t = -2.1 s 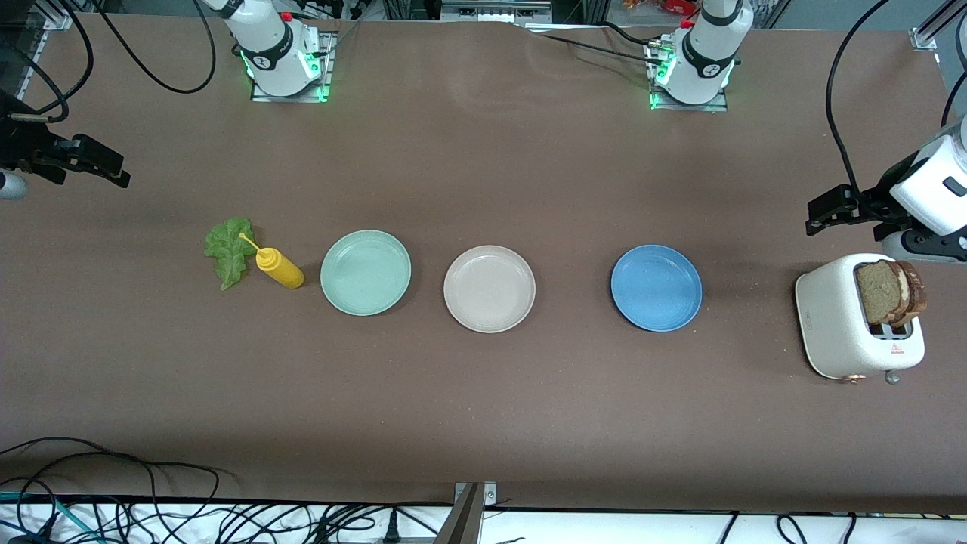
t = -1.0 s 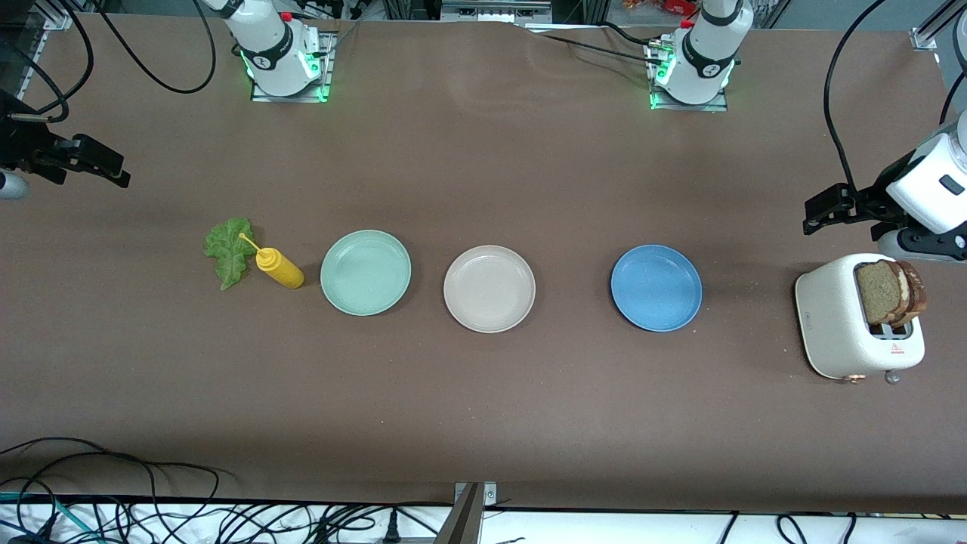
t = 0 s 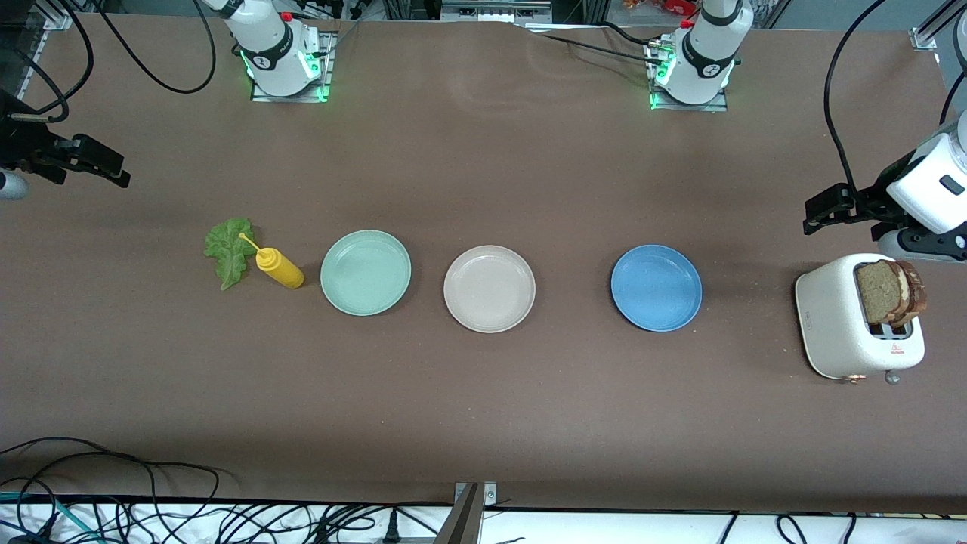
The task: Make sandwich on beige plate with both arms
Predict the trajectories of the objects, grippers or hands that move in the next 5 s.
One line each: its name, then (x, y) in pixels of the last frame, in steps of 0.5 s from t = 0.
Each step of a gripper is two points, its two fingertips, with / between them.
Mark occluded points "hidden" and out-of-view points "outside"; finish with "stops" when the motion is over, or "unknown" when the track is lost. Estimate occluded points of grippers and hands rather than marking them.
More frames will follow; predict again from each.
robot's left gripper: (807, 229)/(870, 234) (807, 228)/(870, 234) (807, 228)/(869, 233) (807, 228)/(869, 233) (807, 228)/(869, 233) (809, 229)/(871, 234) (836, 245)/(892, 246) (869, 257)/(921, 259) (869, 278)/(920, 281) (861, 293)/(910, 295) (856, 299)/(905, 302)

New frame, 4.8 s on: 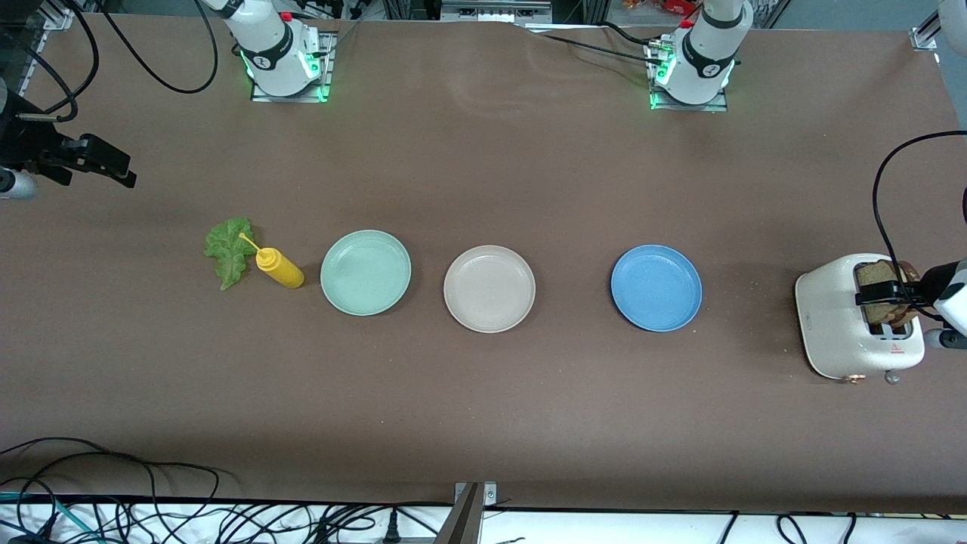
bread slice: (873, 293) (873, 293) (873, 293) (873, 293) (871, 293) (873, 293) (880, 292) (886, 286) (844, 281) (749, 280) (657, 260)
robot's left gripper: (857, 298)/(906, 300) (865, 297)/(913, 300) (868, 295)/(917, 299) (856, 296)/(903, 300) (858, 295)/(882, 298) (874, 295)/(881, 296) (893, 294)/(898, 296) (903, 286)/(909, 288) (858, 282)/(862, 284) (762, 281)/(766, 284) (665, 270)/(669, 272)

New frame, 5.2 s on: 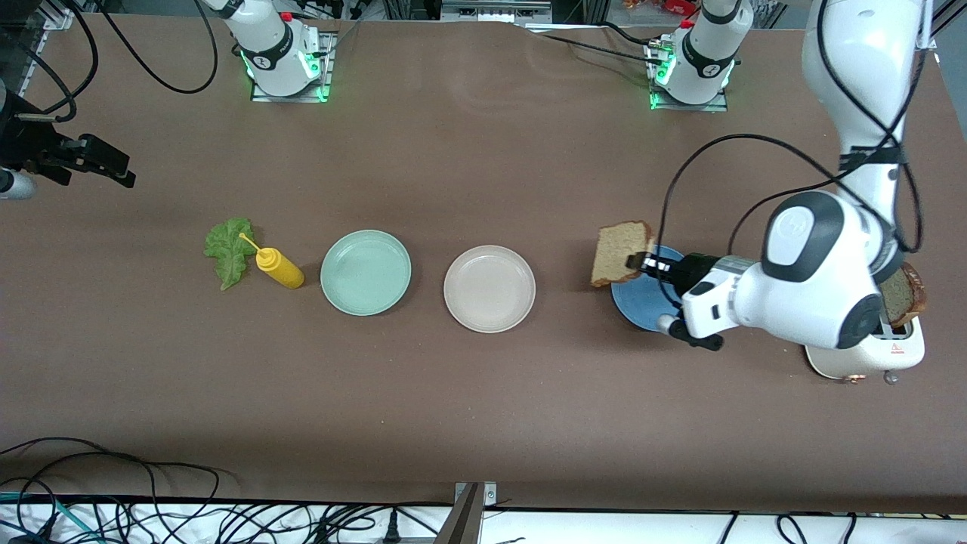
bread slice: (621, 252) (563, 249) (508, 273) (490, 280) (486, 282) (488, 284) (494, 289) (500, 293) stops
robot's left gripper: (627, 262)/(631, 263) (570, 264)/(572, 264) (515, 285)/(518, 285) (494, 294)/(497, 294) (491, 292)/(493, 292) (490, 294)/(498, 294) (494, 300)/(519, 299) (519, 310)/(546, 310) (541, 314)/(571, 317) (579, 318)/(614, 320) (643, 309)/(685, 313)
robot's right gripper: (70, 179)/(129, 182) (70, 179)/(129, 182) (70, 179)/(129, 182) (69, 184)/(128, 187) (67, 187)/(126, 190) (67, 187)/(126, 190) (67, 187)/(126, 191) (67, 188)/(126, 191) (73, 192)/(131, 196) (86, 203)/(143, 207) (84, 202)/(141, 206)

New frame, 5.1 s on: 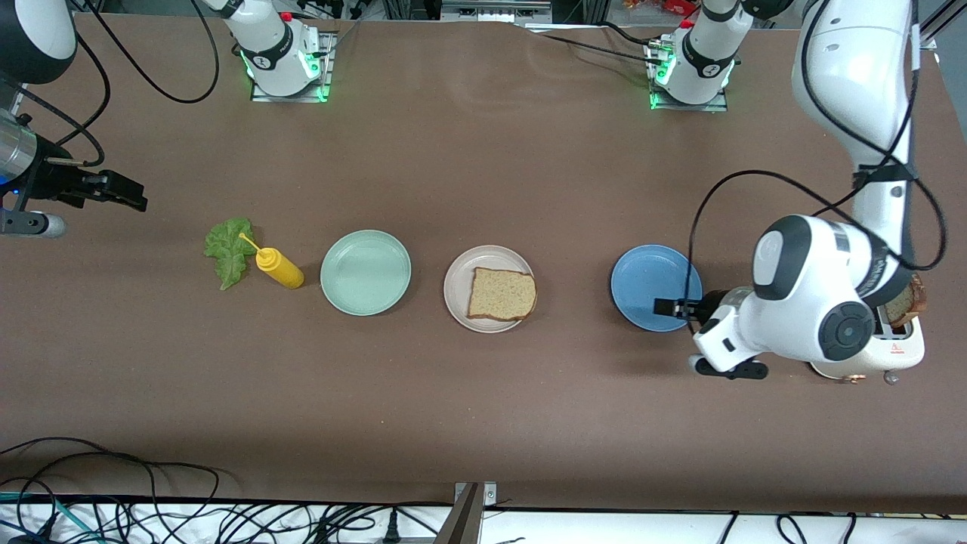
green lettuce leaf: (230, 251) (230, 251) (230, 251) (230, 251) (230, 251) (230, 251) (229, 247) (227, 241) (209, 242) (245, 244) (285, 246)
robot's left gripper: (657, 306)/(700, 309) (709, 299)/(754, 303) (743, 288)/(792, 292) (786, 276)/(840, 278) (851, 269)/(908, 264) (863, 268)/(922, 266) stops
robot's right gripper: (84, 202)/(141, 206) (84, 202)/(141, 205) (84, 201)/(142, 205) (88, 202)/(145, 206) (123, 230)/(173, 234) (179, 248)/(221, 251) (208, 254)/(241, 256) (223, 254)/(228, 254) (208, 257)/(211, 257) (180, 262)/(183, 262) (265, 264)/(268, 264)

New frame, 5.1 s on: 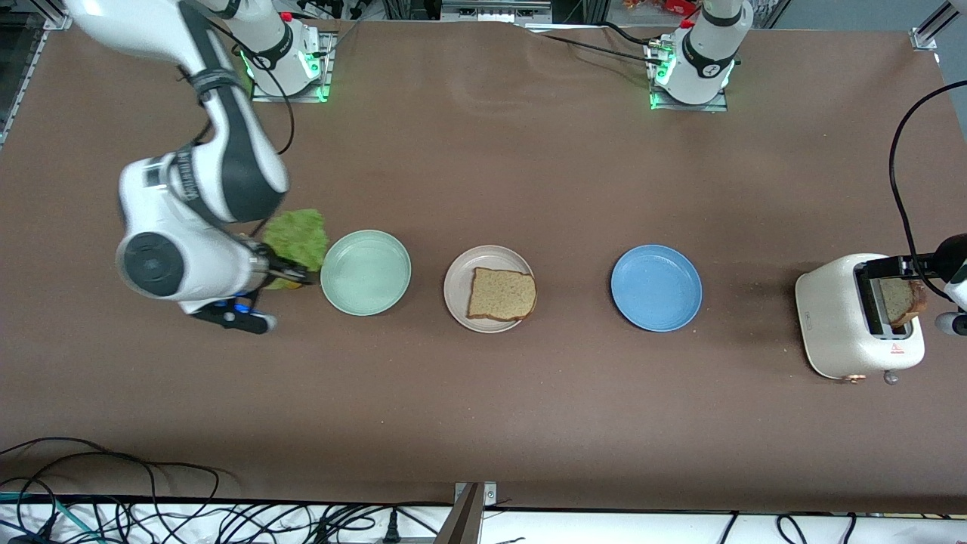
green lettuce leaf: (293, 246) (430, 260) (478, 274) (480, 280) (483, 286) stops
robot's right gripper: (289, 265)/(292, 266) (416, 274)/(418, 276) (463, 289)/(465, 290) (464, 284)/(479, 297) (450, 281)/(479, 309) (366, 284)/(404, 306) (254, 284)/(303, 294) (182, 250)/(232, 250) (140, 240)/(186, 228) (156, 260)/(189, 234) (186, 275)/(206, 239)

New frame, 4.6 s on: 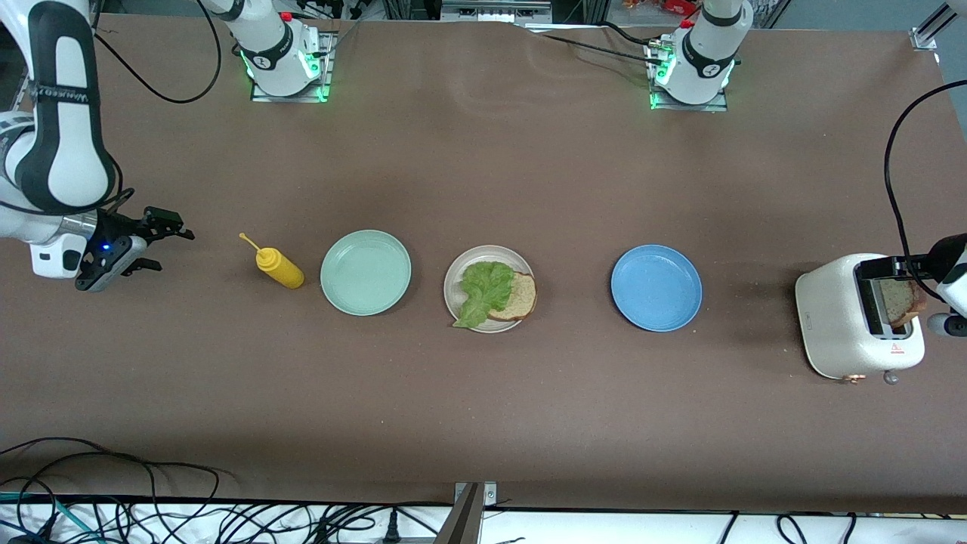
yellow mustard bottle: (276, 266) (276, 266) (276, 266) (276, 266) (276, 266) (272, 269) (263, 275) (279, 284) (335, 280) (377, 259) (393, 251)
robot's right gripper: (159, 264)/(190, 236) (199, 275)/(215, 237) (228, 277)/(234, 237) (255, 280)/(260, 241) (277, 287)/(284, 248) (290, 276)/(292, 258) (277, 283)/(278, 270) (290, 290)/(291, 282) (345, 288)/(348, 280) (385, 274)/(388, 267) (406, 271)/(408, 265)

